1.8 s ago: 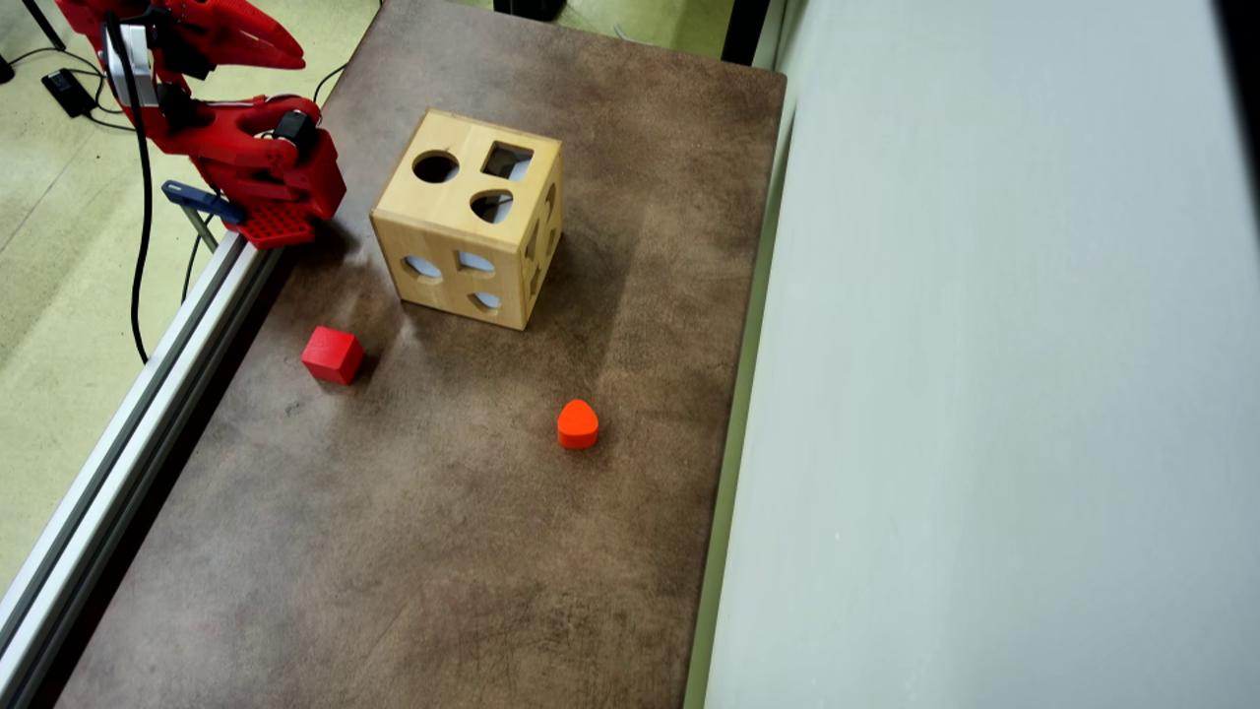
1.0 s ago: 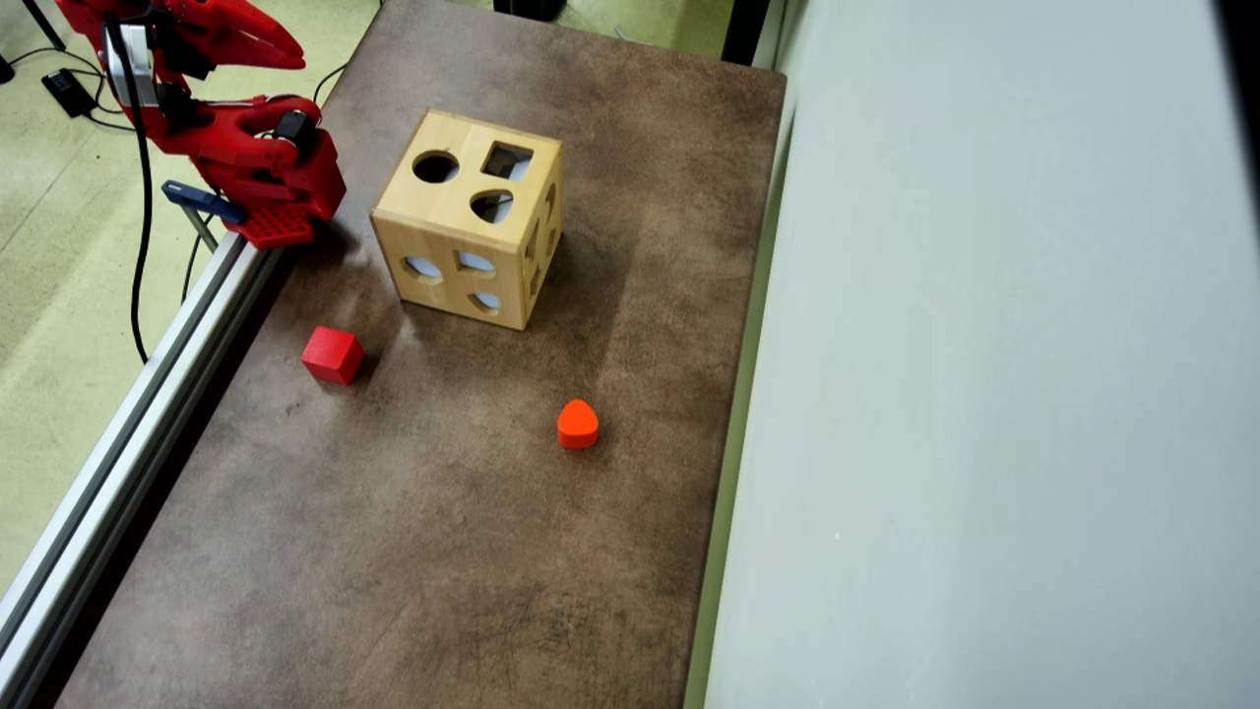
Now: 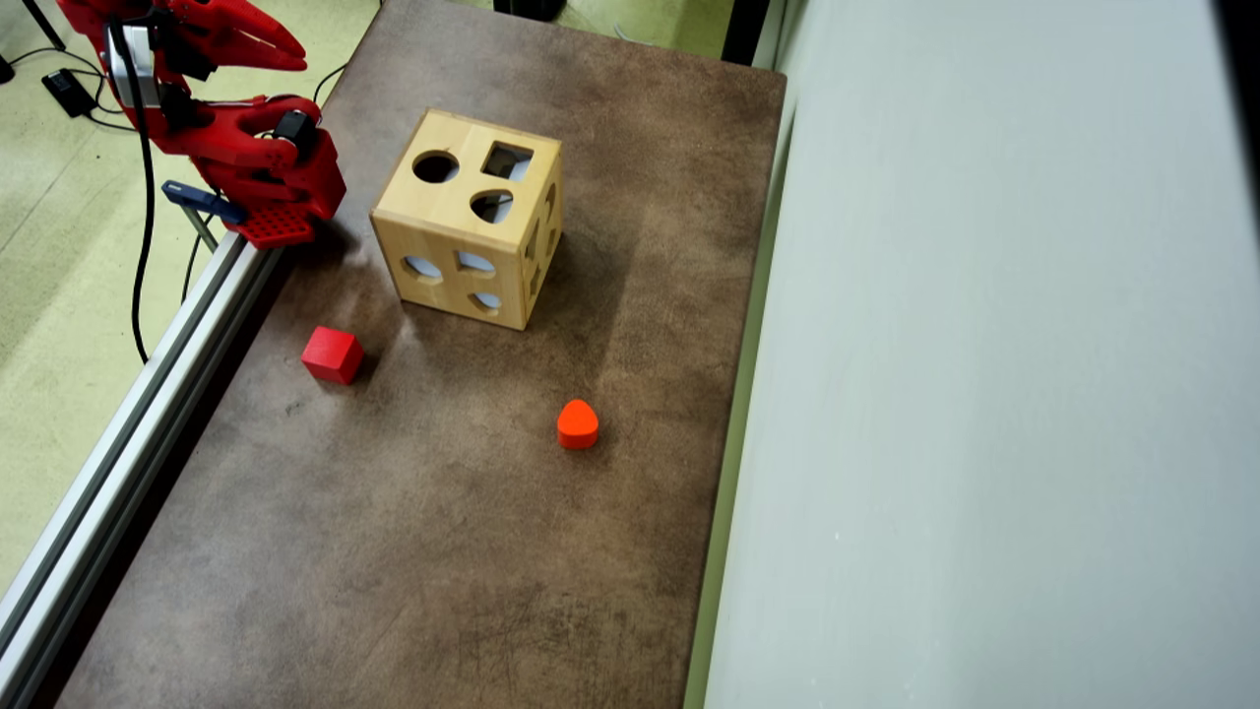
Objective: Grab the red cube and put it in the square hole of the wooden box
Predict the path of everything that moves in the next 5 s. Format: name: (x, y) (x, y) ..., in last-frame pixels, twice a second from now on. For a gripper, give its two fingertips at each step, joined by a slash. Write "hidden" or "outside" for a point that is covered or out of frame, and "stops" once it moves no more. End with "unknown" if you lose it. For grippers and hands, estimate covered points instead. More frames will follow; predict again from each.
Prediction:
gripper: (314, 74)/(315, 71) (345, 81)/(347, 78) (333, 132)/(336, 130) (289, 223)/(293, 224) (249, 280)/(253, 282) (263, 289)/(269, 292) (273, 316)/(304, 327) (281, 309)/(318, 323) (280, 351)/(317, 363) (287, 346)/(323, 359) (298, 343)/(335, 356)

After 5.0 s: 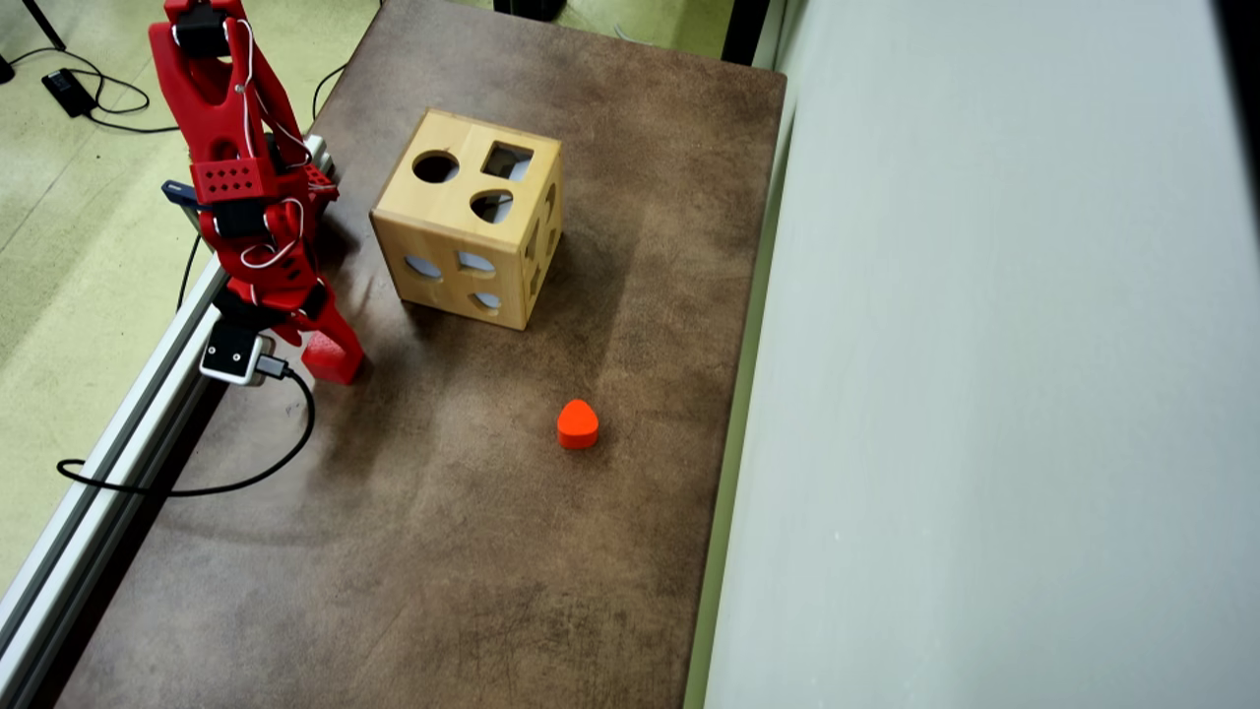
red cube: (333, 356) (333, 356) (333, 356) (333, 356) (333, 356) (334, 356) (334, 356) (334, 361) (322, 363) (346, 296) (396, 184)
gripper: (298, 343)/(335, 356) (303, 337)/(340, 350) (307, 337)/(345, 349) (309, 334)/(346, 346) (309, 335)/(346, 347) (310, 354)/(347, 365) (310, 354)/(336, 362) (310, 355)/(334, 362) (300, 366)/(320, 376) (301, 332)/(312, 336) (374, 178)/(390, 175)

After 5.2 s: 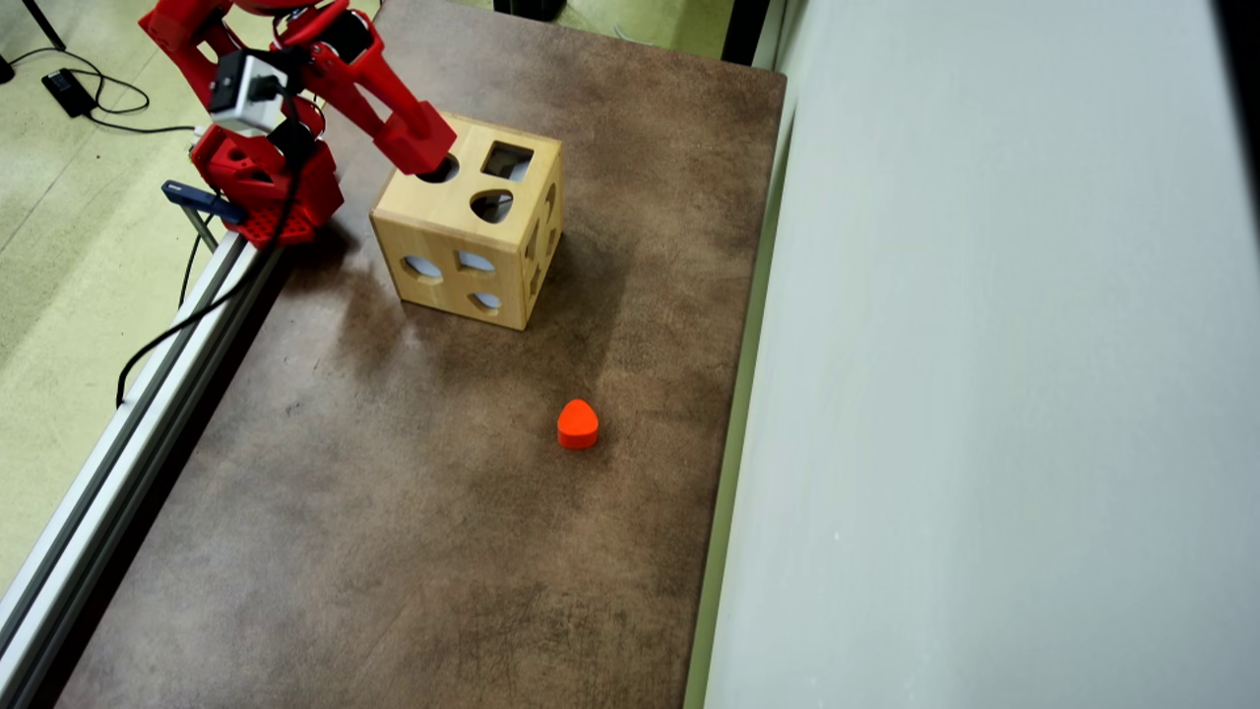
red cube: (415, 138) (463, 140) (496, 134) (502, 136) stops
gripper: (392, 154)/(411, 153) (436, 149)/(460, 153) (471, 142)/(498, 145) (478, 143)/(506, 148) (479, 138)/(507, 142) (471, 142)/(499, 147) (469, 150)/(496, 156) (469, 150)/(496, 157) (474, 141)/(502, 145) (477, 145)/(505, 150) (475, 152)/(503, 158)

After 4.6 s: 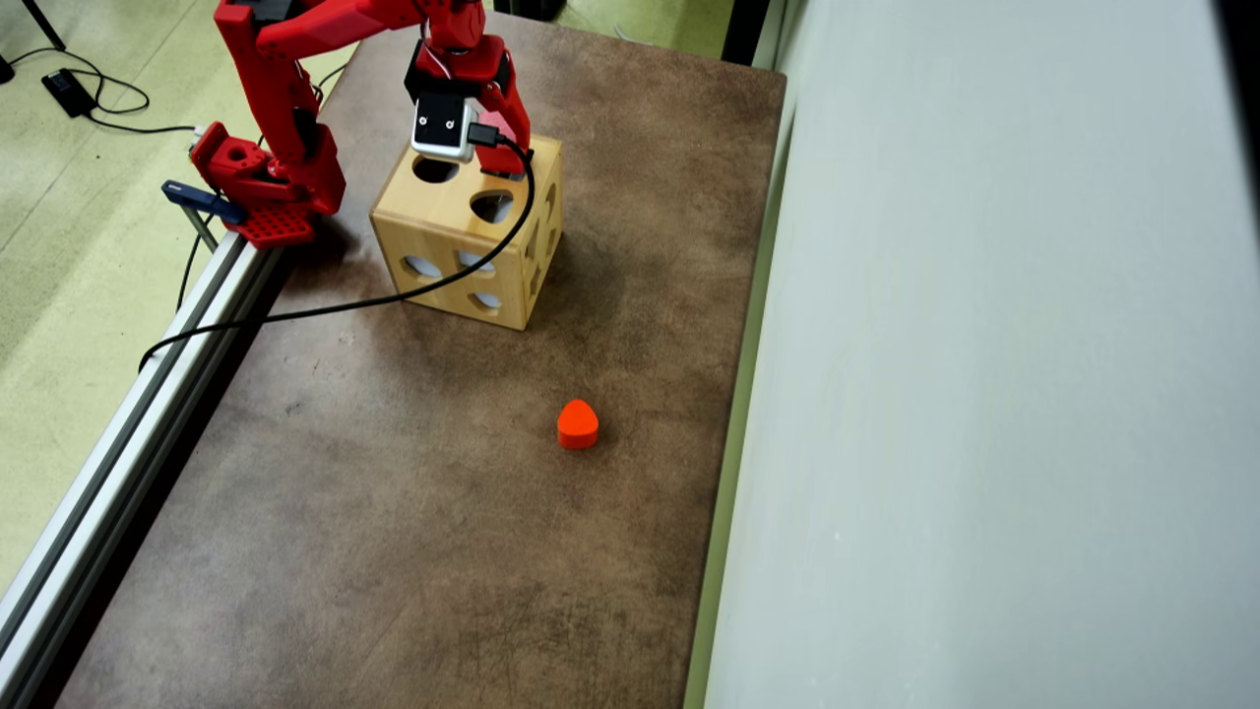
gripper: (477, 145)/(505, 150) (475, 152)/(503, 158) (477, 145)/(505, 150) (477, 149)/(505, 155) (475, 158)/(502, 165) (476, 164)/(504, 172) (477, 165)/(504, 173) (477, 166)/(504, 175) (477, 166)/(504, 175) (477, 166)/(505, 174) (484, 169)/(525, 175)

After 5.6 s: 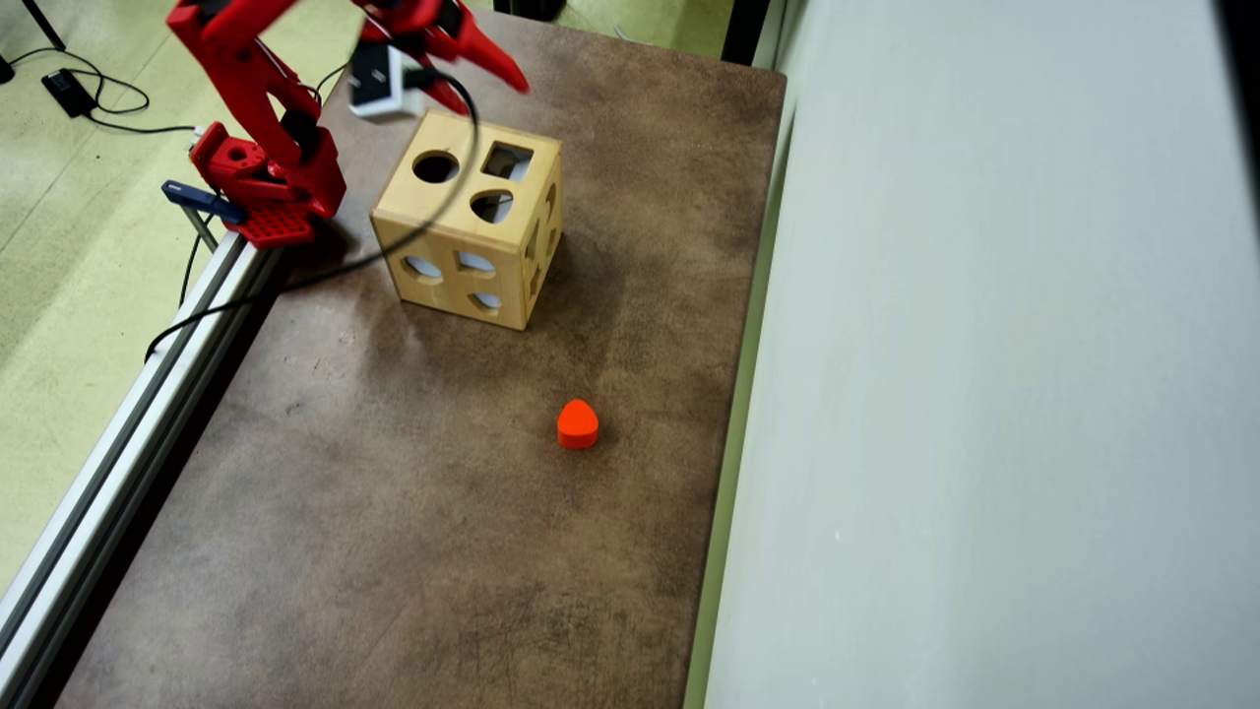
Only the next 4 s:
gripper: (469, 121)/(511, 115) (368, 52)/(369, 51) (331, 86)/(333, 80) stops

